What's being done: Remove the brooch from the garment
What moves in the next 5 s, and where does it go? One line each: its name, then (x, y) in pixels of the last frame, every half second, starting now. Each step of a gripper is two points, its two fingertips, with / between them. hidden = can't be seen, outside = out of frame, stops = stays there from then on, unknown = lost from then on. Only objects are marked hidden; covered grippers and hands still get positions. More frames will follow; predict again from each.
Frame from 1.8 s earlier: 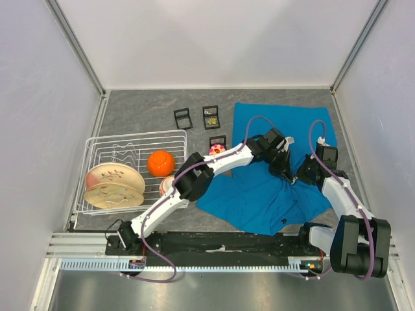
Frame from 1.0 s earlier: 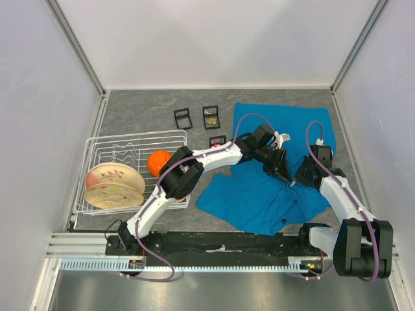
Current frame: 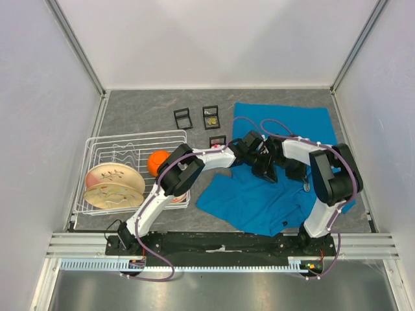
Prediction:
round white brooch: (307, 187) hidden hidden (301, 161) (250, 145) (237, 138) (233, 139) (232, 139) (230, 142) (234, 155) (231, 165)
robot's left gripper: (274, 182)/(276, 182) (269, 181)/(271, 181) (274, 183)/(276, 184) (276, 179)/(281, 181) (231, 155)/(236, 159) (225, 150)/(228, 150) (229, 139)/(230, 140) (229, 143)/(229, 143) (231, 144)/(231, 144) (233, 156)/(233, 156) (229, 166)/(229, 166)
robot's right gripper: (308, 182)/(308, 182) (314, 183)/(314, 183) (328, 191)/(328, 191) (313, 163)/(313, 163) (251, 141)/(251, 141) (240, 134)/(240, 134) (236, 137)/(236, 137) (238, 134)/(238, 134) (236, 137)/(236, 137) (231, 140)/(235, 137) (230, 160)/(233, 156)

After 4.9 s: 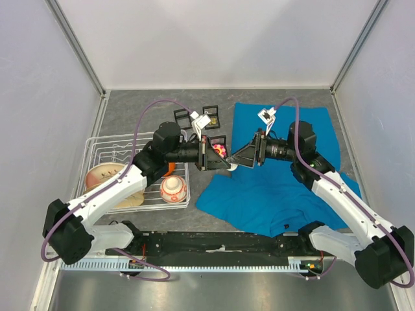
robot's right gripper: (229, 159)/(233, 155) (230, 163)/(232, 161) (230, 166)/(231, 164) (229, 169)/(230, 167) (230, 168)/(230, 168) (230, 167)/(231, 167) (230, 162)/(230, 162) (228, 166)/(228, 166) (228, 165)/(228, 165) (229, 163)/(229, 163) (229, 163)/(232, 161)

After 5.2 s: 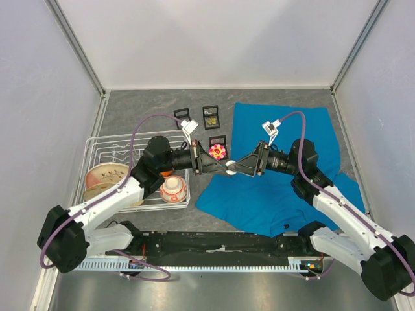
round white brooch: (231, 167) (231, 171) (232, 173) (232, 174) (232, 175) (233, 173) (233, 170) (232, 168) (231, 169) (230, 176) (233, 176)
robot's left gripper: (227, 167)/(227, 167) (227, 170)/(227, 170) (228, 171)/(228, 171) (228, 172)/(228, 172) (228, 174)/(228, 174) (229, 172)/(229, 172) (229, 168)/(229, 168) (229, 165)/(229, 165) (227, 168)/(227, 168) (225, 176)/(225, 176) (228, 175)/(228, 175)
robot's right gripper: (229, 167)/(232, 165) (229, 170)/(230, 168) (229, 169)/(230, 168) (229, 170)/(230, 170) (229, 173)/(229, 172) (231, 170)/(231, 169) (231, 165)/(231, 165) (229, 162)/(229, 162) (226, 165)/(226, 165) (224, 173)/(225, 172) (226, 173)/(228, 170)

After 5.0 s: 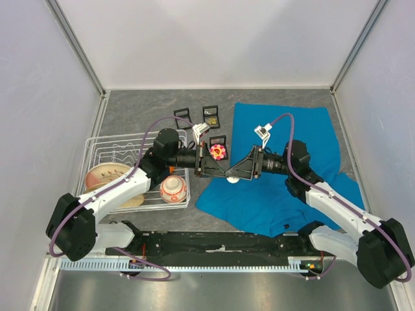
robot's right gripper: (226, 173)/(228, 170) (238, 167)/(238, 167) (236, 172)/(236, 172) (234, 173)/(234, 173) (234, 171)/(234, 171) (239, 165)/(241, 164) (239, 163)/(242, 161) (231, 170)/(232, 168) (231, 168)/(231, 166) (231, 168)/(230, 168) (230, 170)/(230, 170)

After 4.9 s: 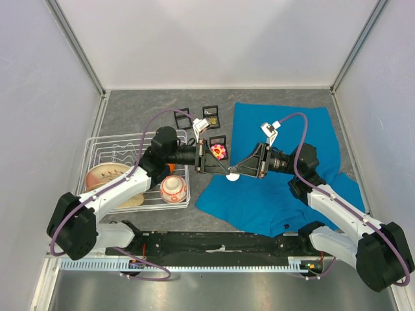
round white brooch: (232, 174) (232, 175) (231, 174) (231, 173) (231, 171) (231, 166) (229, 163) (229, 169) (217, 162) (203, 160) (202, 161)
robot's left gripper: (229, 172)/(229, 172) (228, 173)/(228, 173) (229, 172)/(229, 172) (228, 172)/(228, 172) (228, 168)/(228, 168) (228, 164)/(228, 164) (227, 159)/(227, 159) (229, 171)/(229, 171) (209, 158)/(209, 158) (199, 159)/(199, 159) (197, 160)/(197, 160)
robot's right gripper: (231, 170)/(230, 170) (229, 171)/(229, 171) (230, 170)/(230, 170) (230, 168)/(230, 168) (230, 165)/(231, 164) (229, 160)/(229, 159) (227, 154)/(228, 154) (224, 162)/(233, 158) (229, 160)/(241, 148) (211, 170)/(216, 157) (205, 165)/(206, 161)

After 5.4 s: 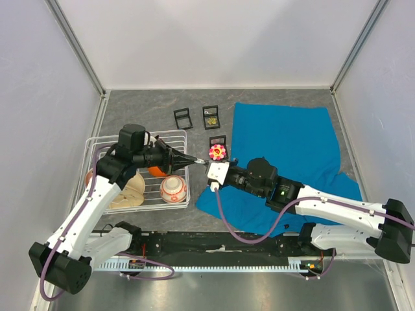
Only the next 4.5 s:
round white brooch: (200, 161) (196, 143) (191, 124) (188, 123) stops
robot's left gripper: (196, 160)/(196, 160) (171, 143)/(181, 128) (159, 136)/(175, 133) (160, 138)/(176, 135) (160, 138)/(176, 137) (160, 138)/(176, 137) (159, 138)/(176, 138) (159, 139)/(176, 139) (160, 141)/(176, 141) (160, 138)/(177, 136)
robot's right gripper: (204, 162)/(204, 162) (203, 135)/(203, 135) (193, 128)/(193, 128) (188, 123)/(188, 123) (183, 125)/(183, 125) (184, 127)/(184, 127) (181, 123)/(185, 124) (182, 124)/(190, 125) (185, 124)/(194, 125) (212, 120)/(232, 117)

